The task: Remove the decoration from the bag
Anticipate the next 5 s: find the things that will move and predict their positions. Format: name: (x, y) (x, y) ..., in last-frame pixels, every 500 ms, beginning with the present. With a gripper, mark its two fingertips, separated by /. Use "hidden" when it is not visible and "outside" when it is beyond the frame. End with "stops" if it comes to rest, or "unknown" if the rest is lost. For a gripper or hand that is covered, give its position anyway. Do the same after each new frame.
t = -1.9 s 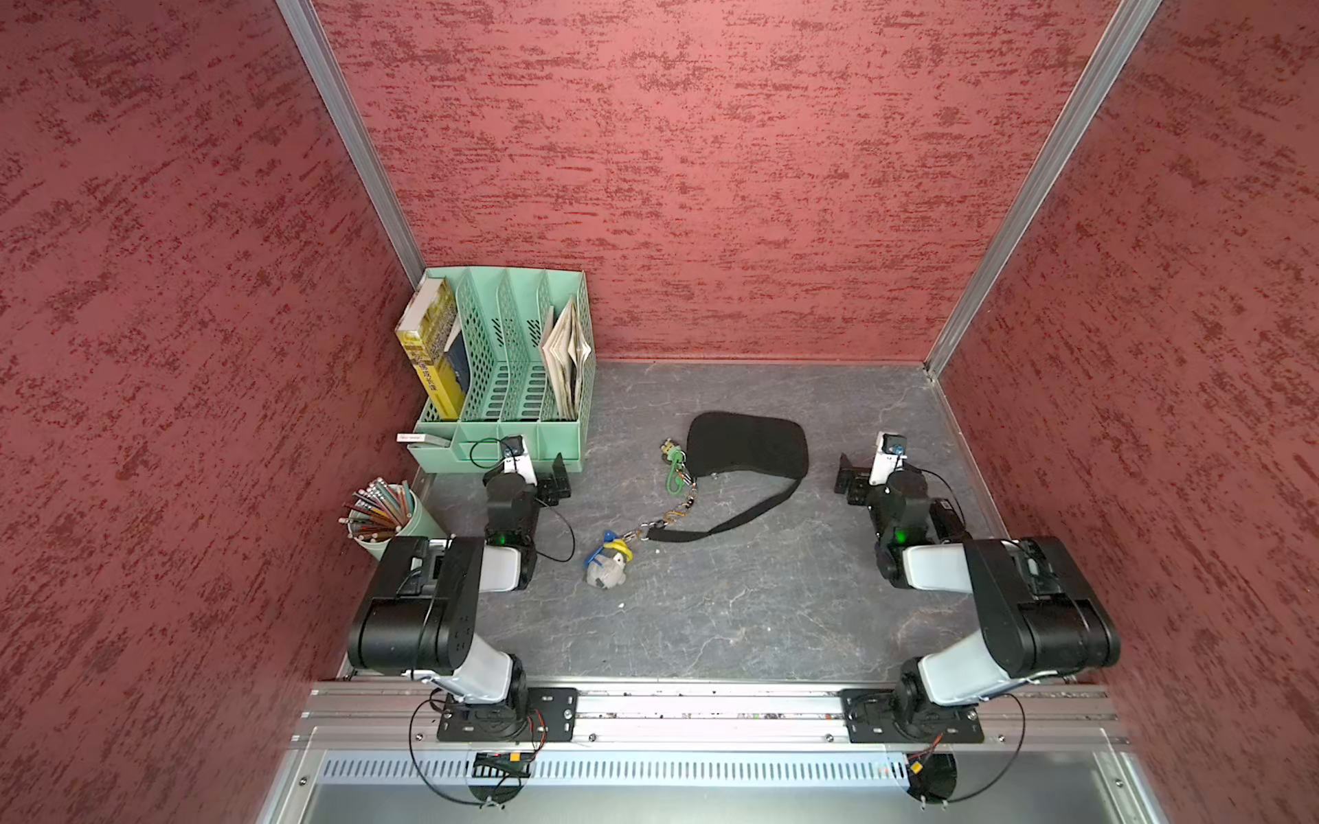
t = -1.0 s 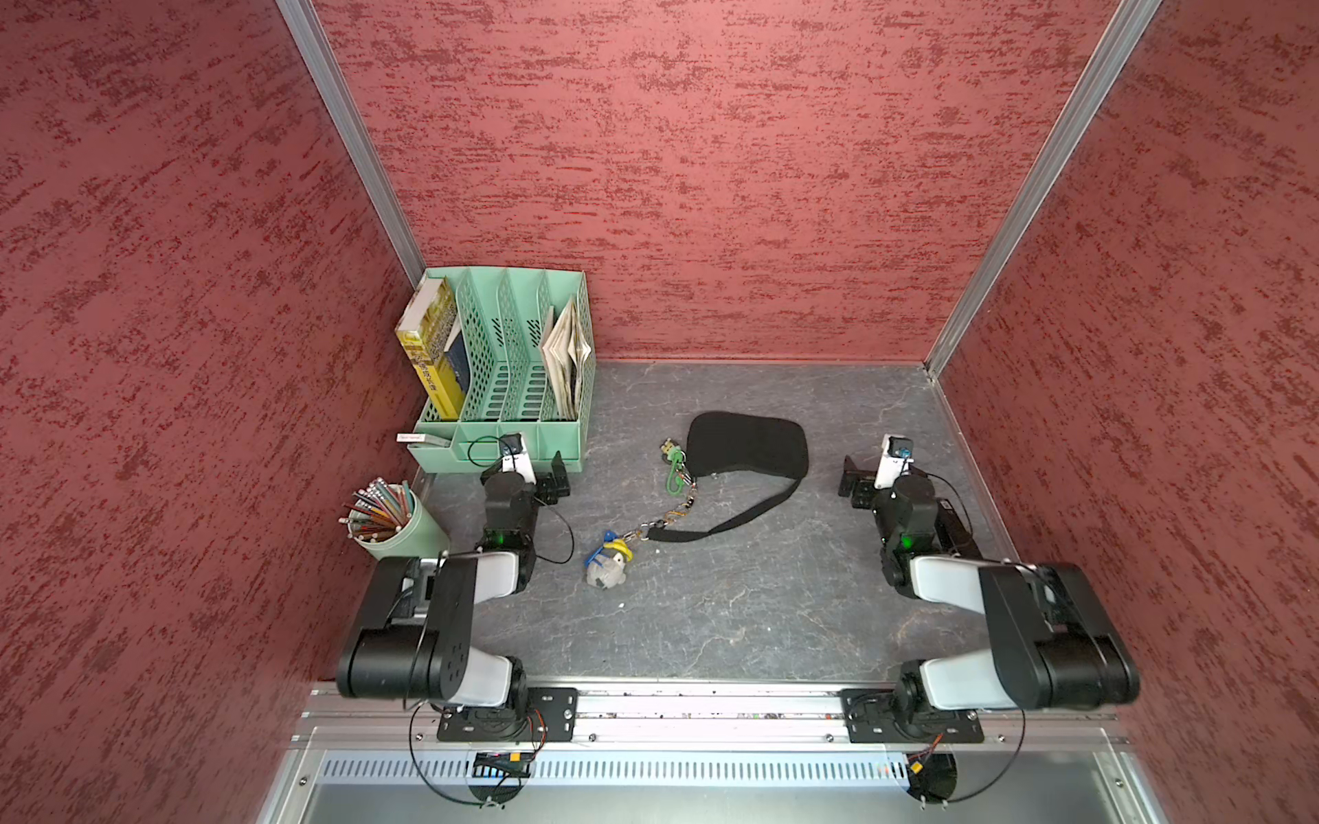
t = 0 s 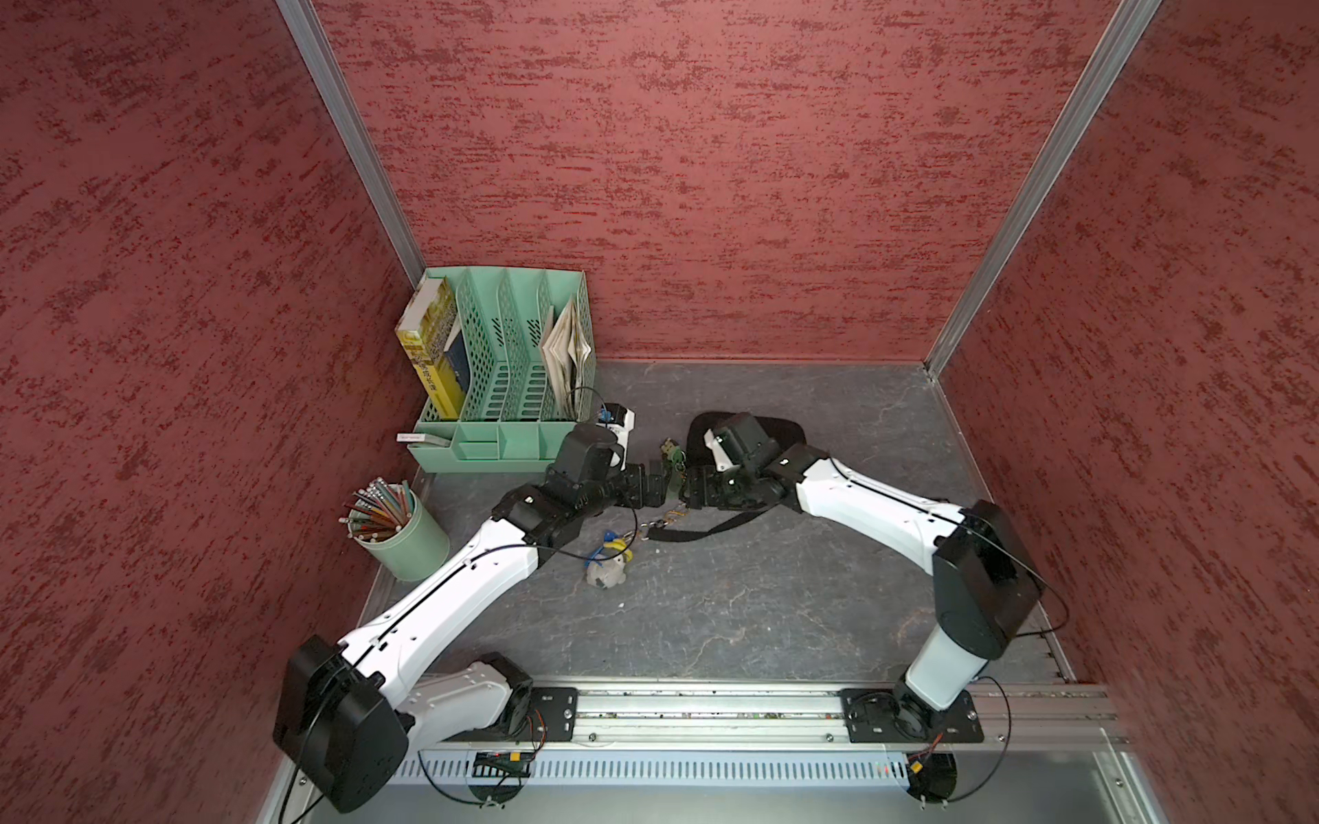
black bag with strap: (744, 455) (744, 455) (744, 455) (744, 455) (750, 471) (753, 489) (748, 518) (735, 574) (733, 586) (737, 568) (732, 563)
plush charm with yellow hat: (610, 560) (610, 560) (611, 560) (612, 558) (653, 524) (674, 499) (660, 509) (661, 528) (668, 534) stops
green keychain charm: (676, 468) (676, 468) (676, 468) (676, 468) (674, 463) (669, 482) (667, 540) (670, 582) (668, 577) (689, 589) (698, 602)
robot's left gripper: (622, 466)/(671, 472) (598, 473)/(650, 482) (605, 467)/(656, 480) (609, 465)/(660, 480) (607, 462)/(656, 476) (630, 453)/(673, 472) (657, 465)/(676, 484) (675, 469)/(682, 481) (681, 478)/(681, 478) (682, 467)/(682, 467) (672, 474)/(672, 475)
robot's right gripper: (682, 494)/(716, 497) (661, 532)/(692, 528) (666, 541)/(695, 535) (677, 545)/(686, 543) (676, 505)/(678, 505) (691, 461)/(692, 460) (693, 460)/(694, 459) (693, 473)/(694, 472) (701, 475)/(702, 474) (727, 453)/(735, 448) (720, 497)/(727, 467)

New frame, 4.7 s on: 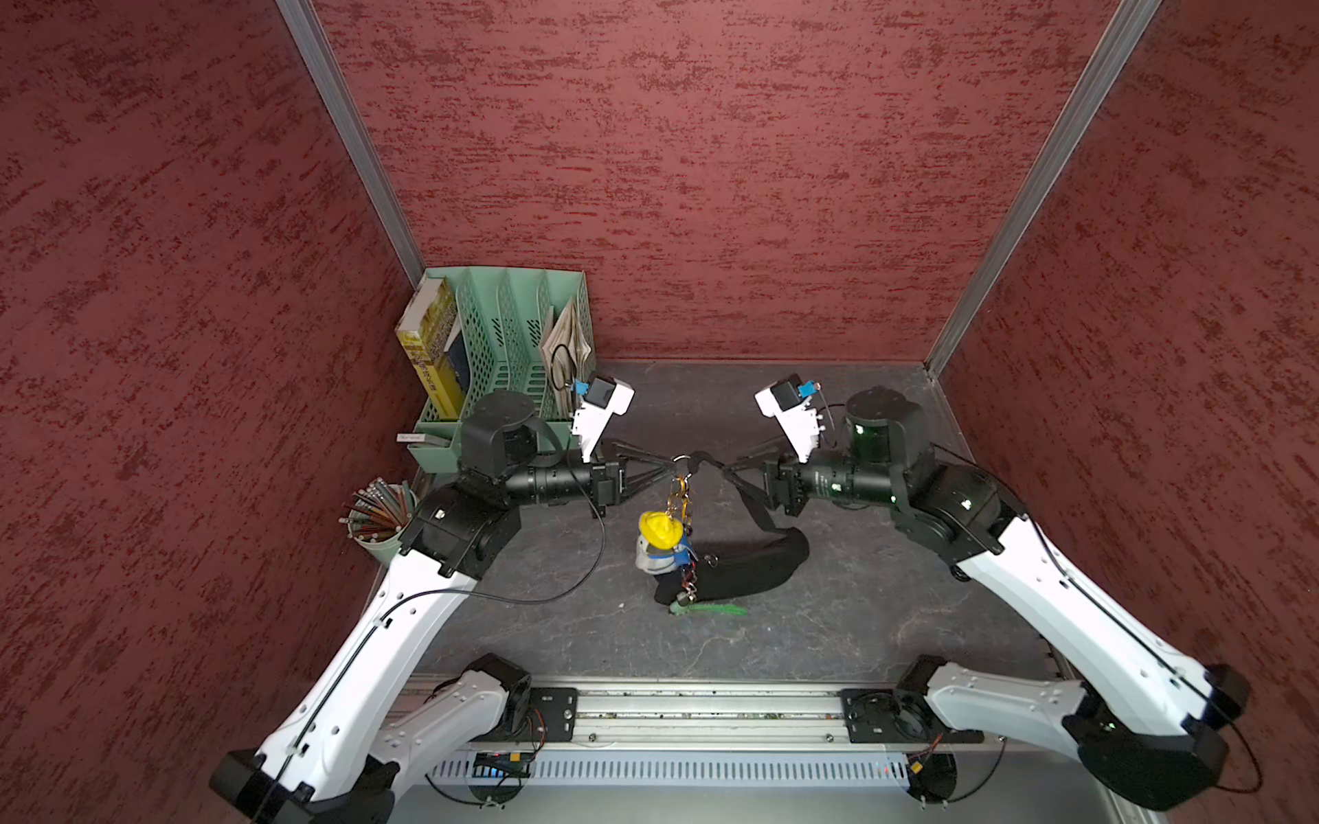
black bag with strap: (736, 562) (730, 563) (724, 564) (720, 564) (717, 570) (716, 574) (716, 576) (715, 583) (709, 597) stops
plush charm with yellow hat: (662, 540) (662, 539) (662, 538) (661, 528) (657, 531) (657, 531) (659, 533) (667, 538) (674, 538) (677, 555) (674, 577)
green keychain charm: (703, 602) (695, 602) (688, 602) (679, 599) (675, 599) (672, 600) (673, 602) (676, 606) (672, 616) (685, 632) (690, 641)
robot's left gripper: (674, 466)/(674, 466) (673, 482)/(673, 482) (675, 478)/(675, 479) (676, 482)/(676, 482) (675, 483)/(675, 483) (675, 482)/(675, 482) (674, 488)/(673, 521) (681, 504)/(679, 534) (681, 504)/(676, 549) (699, 520)/(688, 567) (705, 536)/(701, 554)
robot's right gripper: (722, 472)/(736, 459) (713, 503)/(716, 470) (702, 503)/(700, 476) (691, 499)/(688, 481) (690, 491)/(688, 485) (686, 491)/(685, 487) (688, 494)/(686, 490) (696, 501)/(694, 496) (701, 509)/(699, 505) (712, 520)/(708, 515) (716, 523)/(712, 519)

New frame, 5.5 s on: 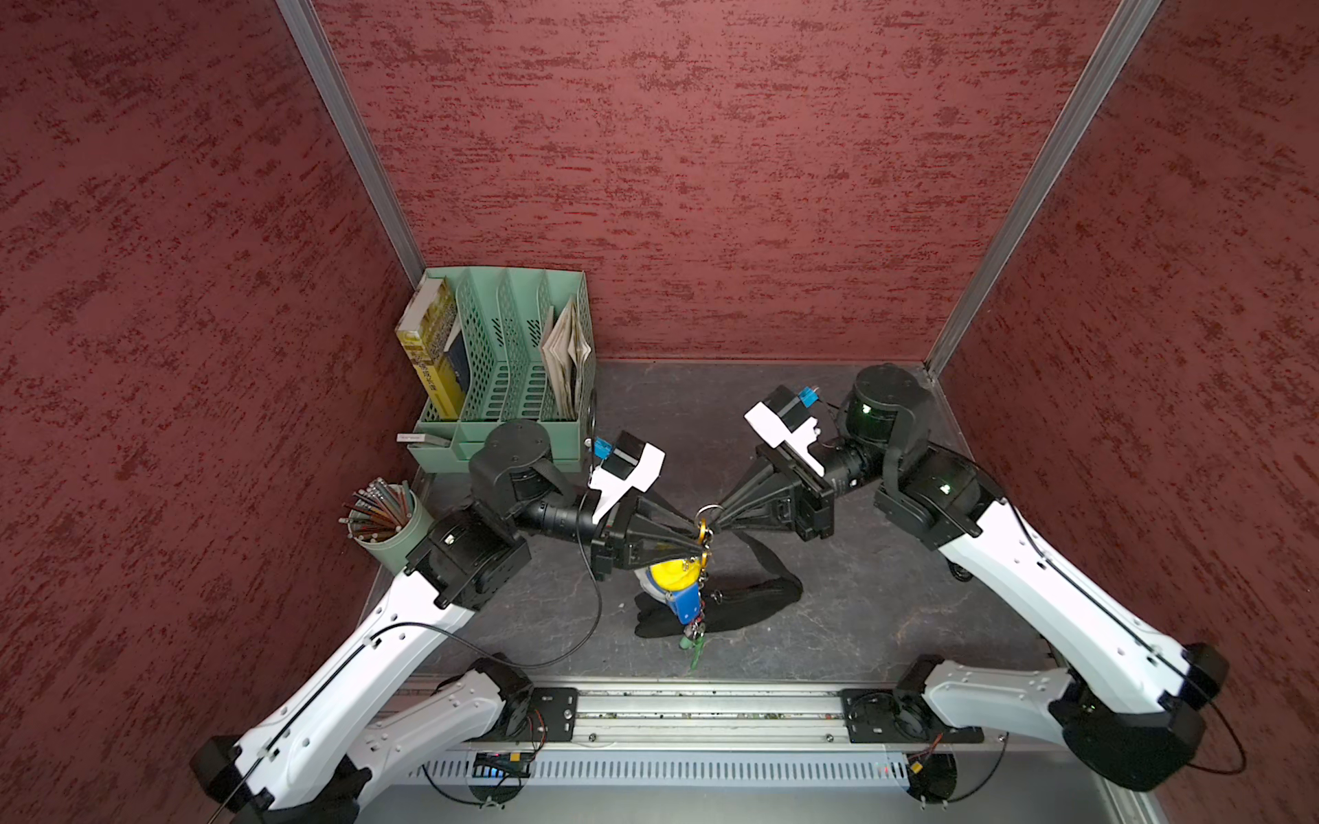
black bag with strap: (721, 597) (717, 614) (732, 595) (728, 597) (736, 597) (745, 597) (754, 599) (763, 602) (763, 597) (759, 597) (745, 593)
plush charm with yellow hat: (676, 583) (670, 585) (682, 585) (686, 577) (663, 550) (641, 522) (624, 502) (633, 506) (636, 501) stops
green keychain charm: (695, 634) (680, 643) (695, 626) (680, 622) (691, 599) (702, 577) (708, 564) (696, 588) (701, 586) (701, 583) (704, 560)
robot's left gripper: (704, 536)/(702, 549) (699, 537)/(698, 546) (699, 540)/(698, 546) (707, 528)/(706, 533) (695, 478)/(696, 483) (636, 441)/(639, 442) (615, 479)/(630, 479) (620, 483)/(635, 481) stops
robot's right gripper: (716, 524)/(713, 519) (721, 522)/(719, 516) (717, 516)/(715, 511) (709, 512)/(707, 507) (707, 483)/(707, 479) (725, 464)/(727, 461) (730, 470)/(732, 467) (727, 474)/(729, 470) (680, 469)/(683, 468) (689, 462)/(692, 462) (726, 436)/(737, 438)

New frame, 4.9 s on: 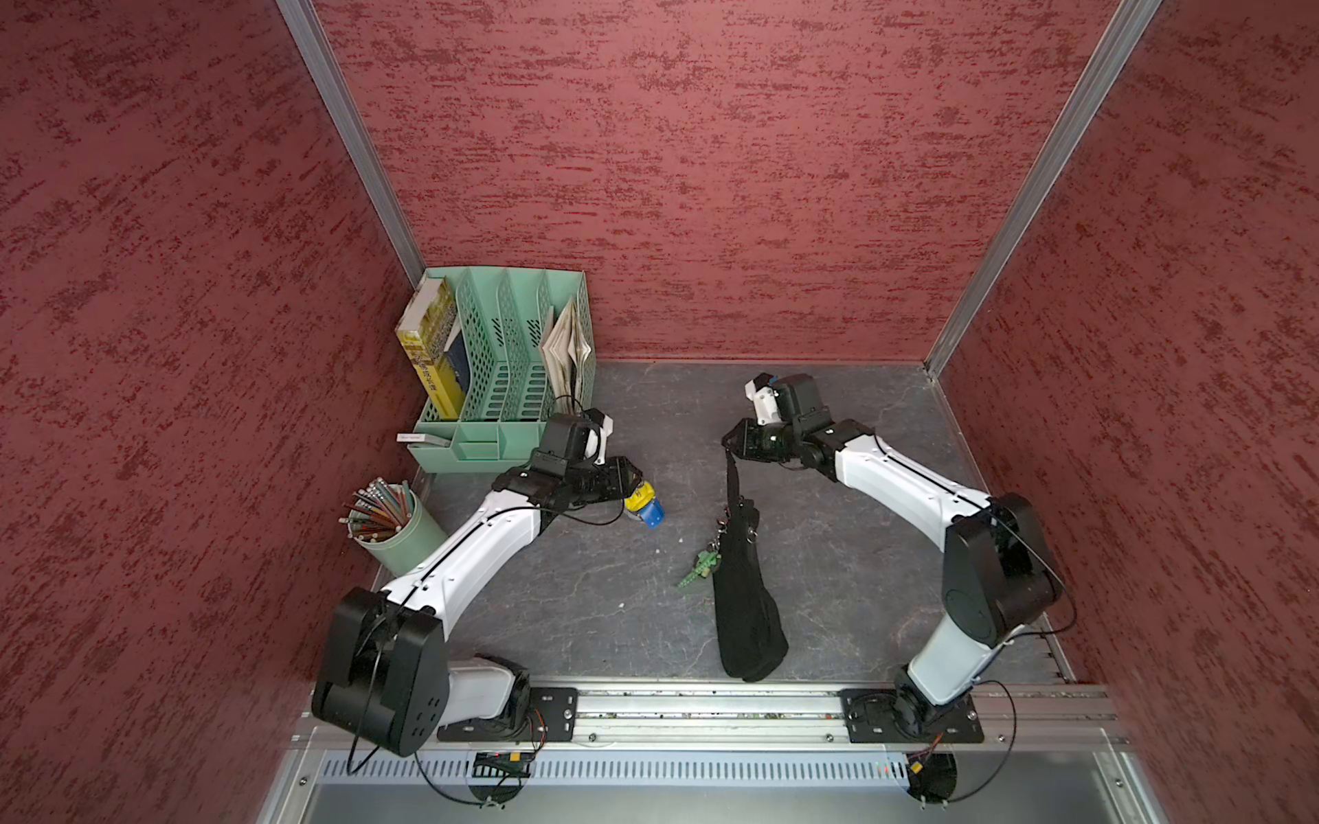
plush charm with yellow hat: (643, 503) (648, 494) (653, 485) (658, 478) (659, 480) (657, 480) (654, 471) (649, 457) (651, 459) (660, 472) (672, 486)
robot's left gripper: (623, 480)/(641, 476) (623, 470)/(644, 463) (623, 459)/(643, 447) (638, 453)/(657, 440) (643, 453)/(661, 440) (634, 457)/(659, 439) (631, 457)/(656, 438) (625, 452)/(648, 435) (628, 442)/(647, 434) (643, 456)/(660, 457) (652, 459)/(669, 460)
robot's right gripper: (724, 440)/(732, 442) (709, 427)/(722, 428) (660, 458)/(667, 453) (649, 459)/(656, 454) (655, 457)/(655, 456) (656, 452)/(657, 451) (660, 446)/(661, 445) (678, 446)/(678, 446) (680, 455)/(686, 445) (668, 467)/(676, 442) (665, 472)/(669, 449)

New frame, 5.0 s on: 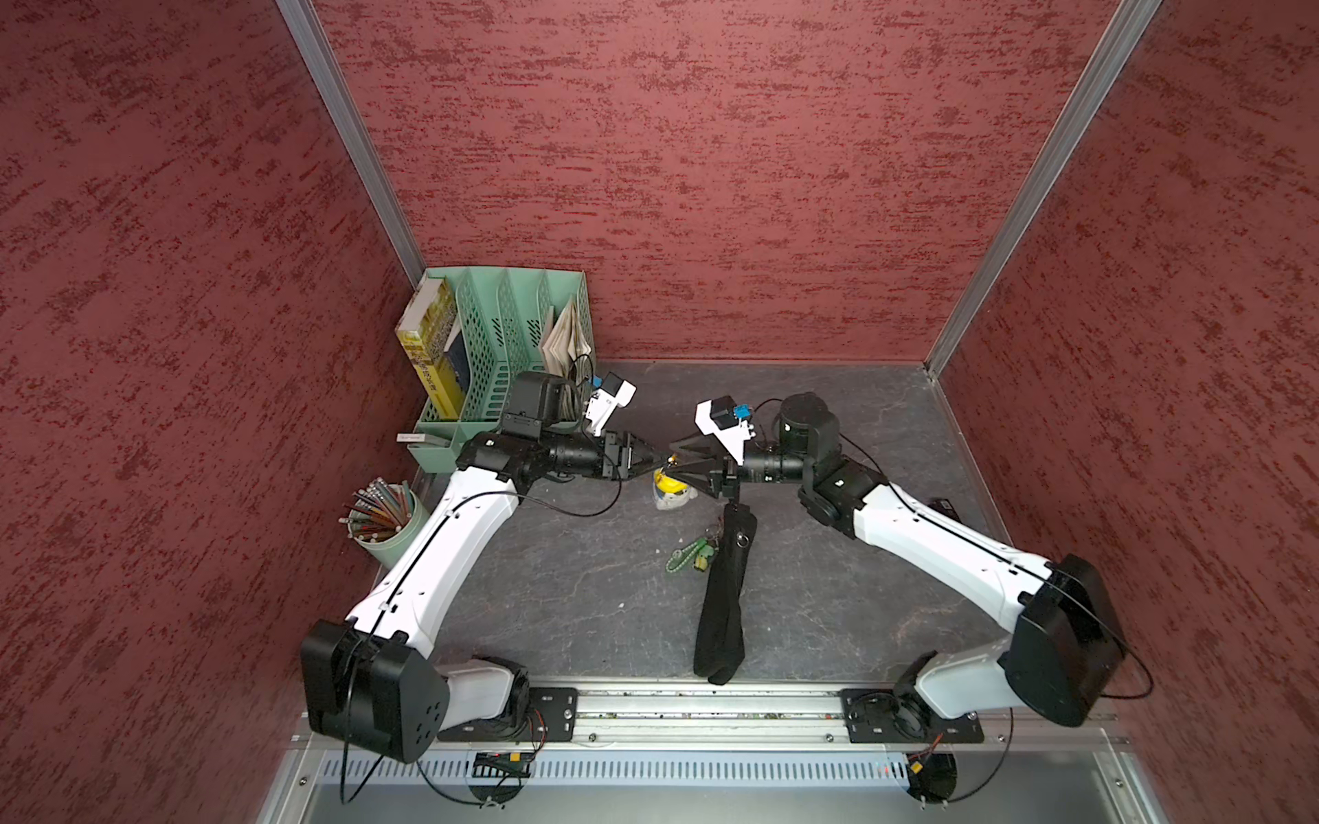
black bag with strap: (725, 595) (725, 595) (725, 595) (725, 595) (725, 595) (725, 595) (725, 595) (725, 595) (727, 597) (730, 599) (746, 560)
plush charm with yellow hat: (672, 486) (673, 488) (674, 488) (678, 486) (670, 468) (662, 470) (653, 463) (644, 457) stops
green keychain charm: (695, 554) (695, 554) (695, 554) (695, 554) (695, 554) (695, 554) (695, 554) (695, 554) (696, 551) (699, 544) (707, 492)
robot's left gripper: (652, 459)/(669, 460) (654, 459)/(670, 459) (649, 457)/(668, 455) (634, 459)/(653, 456) (606, 459)/(630, 448) (600, 462)/(625, 450) (596, 459)/(624, 448) (601, 459)/(629, 450) (606, 460)/(633, 452) (611, 460)/(638, 453) (632, 451)/(659, 459)
robot's right gripper: (665, 472)/(669, 449) (666, 470)/(666, 466) (666, 466)/(667, 462) (674, 462)/(675, 458) (666, 436)/(668, 433) (662, 443)/(665, 441) (682, 427)/(712, 423) (709, 493)/(752, 495) (717, 520)/(755, 521) (735, 520)/(738, 519) (714, 484)/(718, 482)

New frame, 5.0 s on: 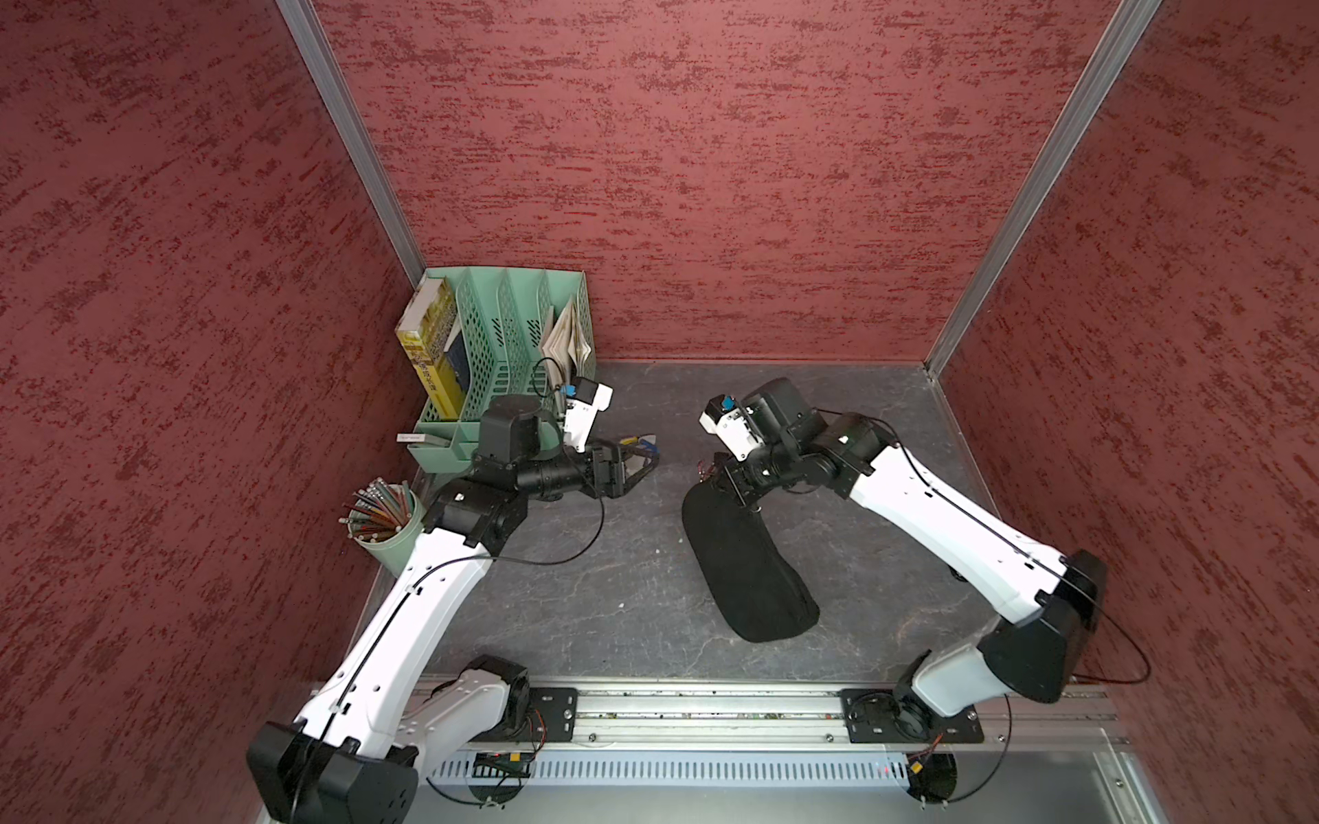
green keychain charm: (707, 492) (701, 499) (702, 507) (697, 514) (690, 520) (684, 526) (684, 530) (687, 532) (690, 535) (717, 523) (721, 544)
robot's left gripper: (632, 451)/(659, 459) (672, 466)/(684, 491) (702, 490)/(706, 515) (704, 502)/(704, 504) (693, 490)/(694, 492) (691, 491)/(692, 493) (692, 481)/(693, 483) (691, 475)/(692, 476) (687, 493)/(689, 497) (682, 488)/(696, 532) (714, 495)/(723, 535)
robot's right gripper: (714, 484)/(718, 482) (712, 499)/(713, 494) (714, 514)/(714, 509) (722, 527)/(723, 512) (744, 516)/(759, 484) (723, 509)/(730, 470) (712, 516)/(712, 480) (710, 492)/(711, 488) (723, 499)/(724, 496) (737, 504)/(738, 501) (743, 515)/(743, 512)

